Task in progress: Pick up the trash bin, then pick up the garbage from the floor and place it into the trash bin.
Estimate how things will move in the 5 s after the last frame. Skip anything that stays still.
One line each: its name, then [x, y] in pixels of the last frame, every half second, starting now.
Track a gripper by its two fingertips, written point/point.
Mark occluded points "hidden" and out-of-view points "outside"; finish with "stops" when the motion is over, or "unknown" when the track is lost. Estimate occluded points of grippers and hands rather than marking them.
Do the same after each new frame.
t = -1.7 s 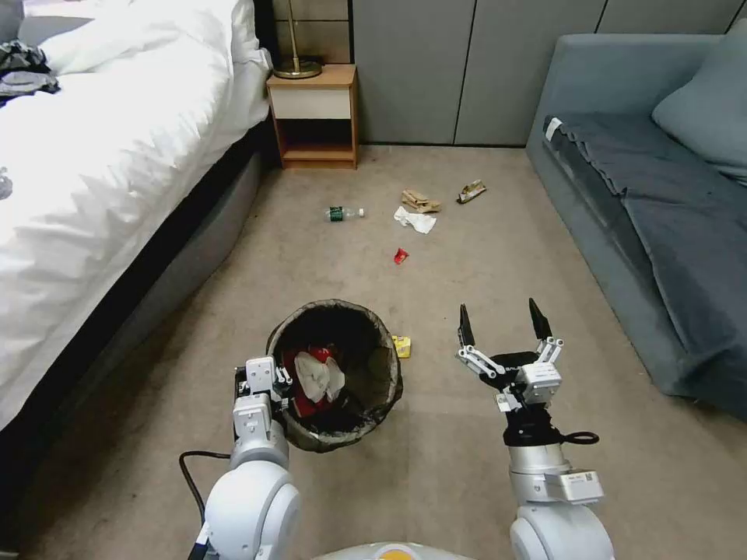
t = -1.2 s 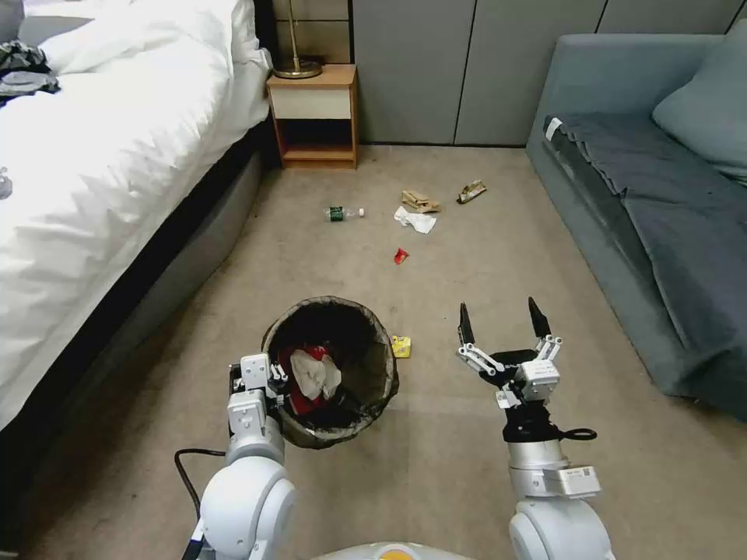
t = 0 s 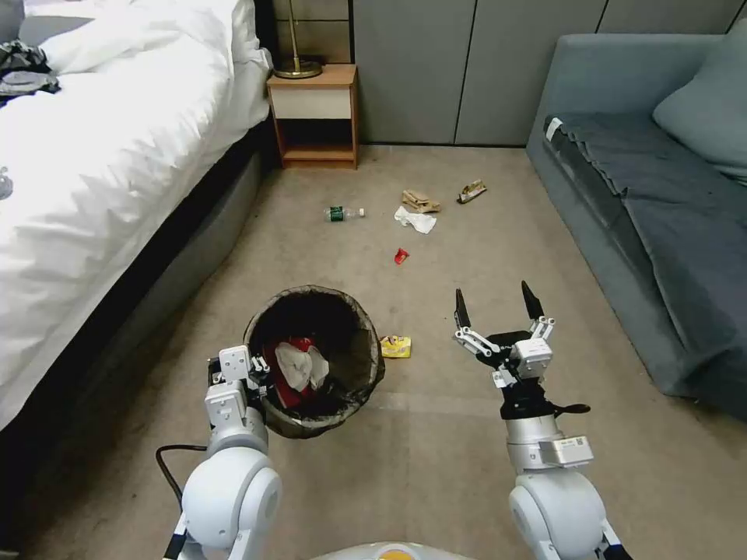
trash bin with black liner: [314, 362] [314, 362] [314, 363] [310, 360] [299, 352] [294, 349] [302, 359] stops
yellow snack wrapper: [381, 345] [380, 378] [379, 406] [378, 418] [378, 418] [378, 418] [378, 418] [378, 418] [378, 417] [379, 415] [382, 412]
small red wrapper: [400, 255] [401, 274] [402, 290] [403, 297] stops
crumpled white tissue: [416, 220] [416, 235] [418, 248] stops
robot's left gripper: [248, 345]/[249, 345] [249, 346]/[249, 346] [248, 346]/[249, 346] [248, 345]/[249, 345] [231, 338]/[231, 338] [226, 340]/[226, 340] [238, 346]/[238, 346] [241, 349]/[241, 349] stops
robot's right gripper: [522, 285]/[460, 293] [523, 286]/[460, 294] [524, 286]/[460, 294] [521, 286]/[457, 295] [484, 284]/[434, 308] [416, 352]/[393, 391] [380, 399]/[367, 442] [380, 396]/[367, 437] [388, 399]/[375, 430] [383, 409]/[378, 420] [385, 416]/[385, 416]

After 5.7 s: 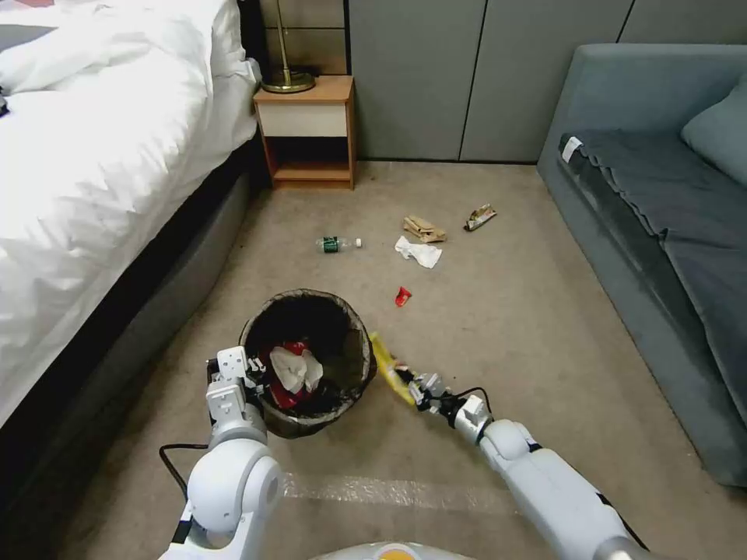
trash bin with black liner: [308, 363] [315, 369] [323, 374] [327, 377] [327, 374] stops
yellow snack wrapper: [391, 371] [366, 341] [341, 312] [324, 307] [320, 339] [318, 362] [318, 378] stops
small red wrapper: [403, 297] [403, 297] [403, 297] [403, 297] [403, 297] [403, 297] [403, 297] [403, 297] [403, 297] [403, 297] [403, 313]
robot's left gripper: [243, 348]/[243, 347] [243, 349]/[243, 349] [261, 357]/[262, 357] [266, 360]/[267, 360] [267, 357]/[267, 357] [266, 354]/[266, 354] [265, 353]/[266, 353] stops
robot's right gripper: [402, 364]/[402, 364] [468, 275]/[468, 275] [387, 256]/[386, 256] [323, 325]/[323, 325] [325, 346]/[325, 346] [334, 355]/[317, 376] [347, 346]/[311, 391] [482, 253]/[418, 274] [552, 329]/[488, 329] [562, 341]/[498, 339] [564, 332]/[500, 331]

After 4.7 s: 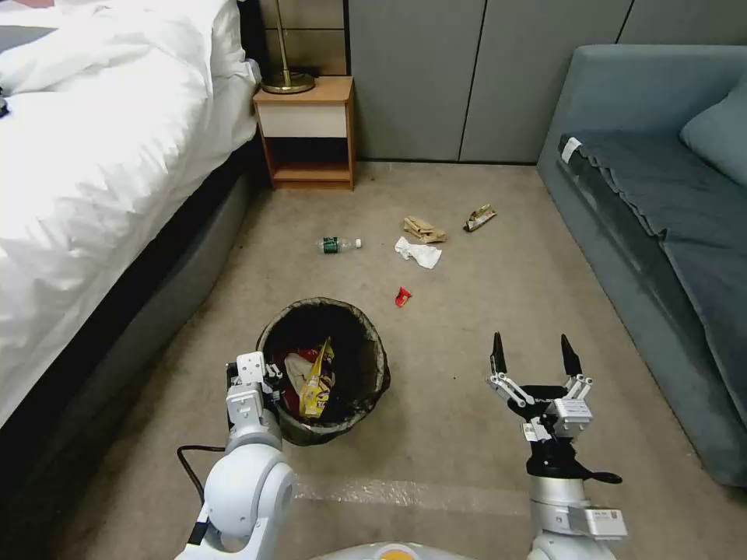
small red wrapper: [403, 297] [403, 323] [405, 361] [408, 397] stops
crumpled white tissue: [419, 253] [420, 273] [424, 302] [428, 329] stops
robot's left gripper: [261, 353]/[261, 353] [260, 354]/[261, 353] [260, 354]/[260, 353] [260, 353]/[260, 353] [259, 353]/[259, 353] [247, 348]/[247, 348] [248, 351]/[249, 351] stops
robot's right gripper: [562, 338]/[498, 336] [566, 329]/[502, 328] [568, 325]/[504, 324] [562, 321]/[498, 323] [557, 310]/[492, 314] [517, 259]/[463, 259] [440, 327]/[397, 328] [425, 379]/[385, 381] [428, 400]/[389, 401] [430, 395]/[391, 395] [436, 397]/[399, 396]

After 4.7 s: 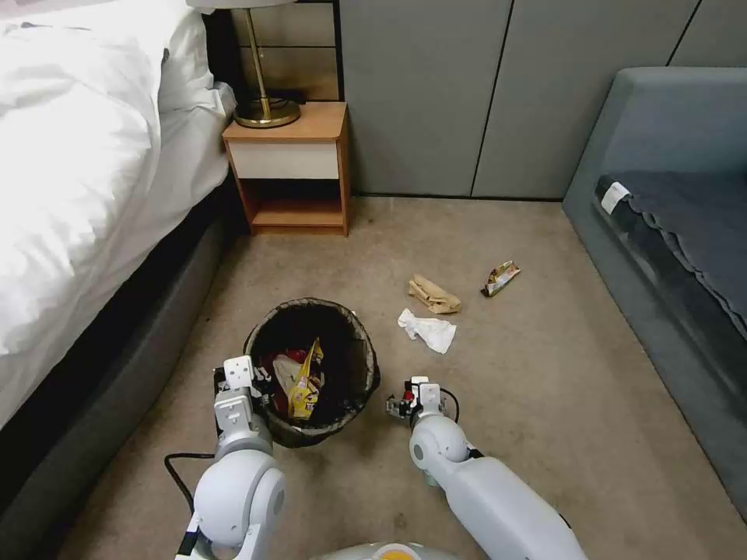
trash bin with black liner: [312, 372] [313, 373] [314, 374] [314, 374] [314, 373] [313, 372] [317, 377] [322, 382] [326, 384] stops
yellow snack wrapper: [305, 383] [307, 384] [308, 385] [308, 384] [308, 384] [307, 383] [310, 388] [314, 393] stops
small red wrapper: [409, 400] [409, 400] [410, 401] hidden hidden hidden hidden [357, 317] [336, 347] [335, 366] [328, 372]
robot's left gripper: [248, 356]/[248, 356] [250, 358]/[251, 357] [251, 359]/[251, 359] [251, 358]/[252, 358] [251, 357]/[251, 357] [251, 356]/[251, 356] [253, 358]/[253, 358] [260, 366]/[261, 366] [266, 367]/[266, 366] stops
robot's right gripper: [432, 396]/[394, 396] [438, 399]/[401, 398] [430, 398]/[404, 398] [424, 405]/[412, 404] [421, 413]/[421, 413] [428, 396]/[428, 396] [462, 273]/[462, 273] [386, 266]/[385, 266] [328, 346]/[328, 347] [327, 348]/[323, 351] [342, 338]/[310, 361]

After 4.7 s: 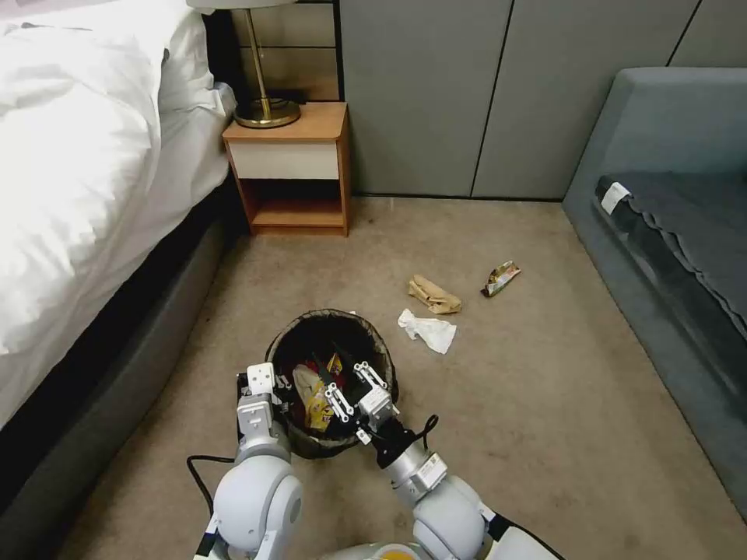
small red wrapper: [335, 373] [323, 372] [312, 370] stops
crumpled white tissue: [428, 331] [428, 331] [428, 331] [428, 331] [428, 331] [433, 359] [438, 386] stops
robot's right gripper: [332, 346]/[317, 357] [350, 337]/[306, 368] [447, 257]/[380, 278] [551, 330]/[483, 330] [556, 343]/[489, 342] [557, 339]/[491, 337] [553, 334]/[486, 335] [549, 320]/[481, 326] [493, 312]/[444, 330] [456, 383]/[424, 411] [445, 390]/[418, 418]

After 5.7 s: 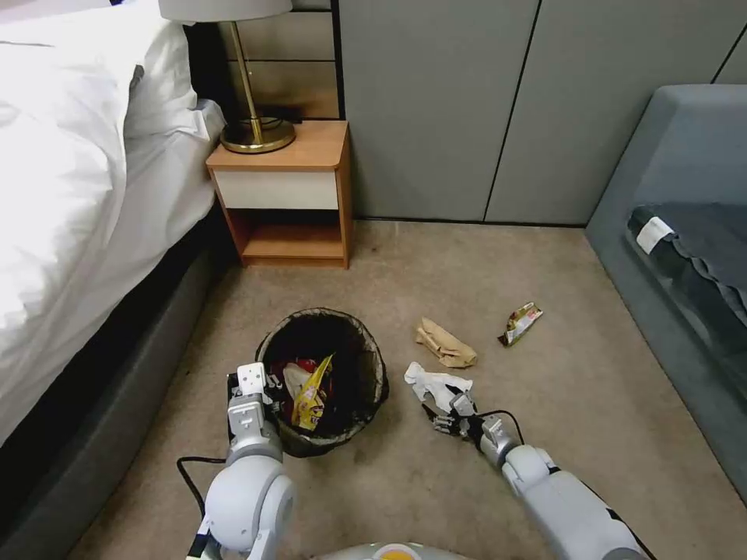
crumpled white tissue: [440, 388] [440, 386] [439, 386] [437, 362] [423, 314] [318, 377] [330, 368] [342, 367] [348, 375] [345, 381] [342, 388]
robot's right gripper: [449, 390]/[427, 409] [447, 390]/[435, 399] [444, 393]/[444, 393] [443, 363]/[443, 363] [440, 282]/[440, 282] [317, 377]/[317, 377] [331, 373]/[331, 373] [351, 356]/[341, 364] [372, 358]/[344, 388] [379, 346]/[342, 379] [425, 292]/[375, 323]

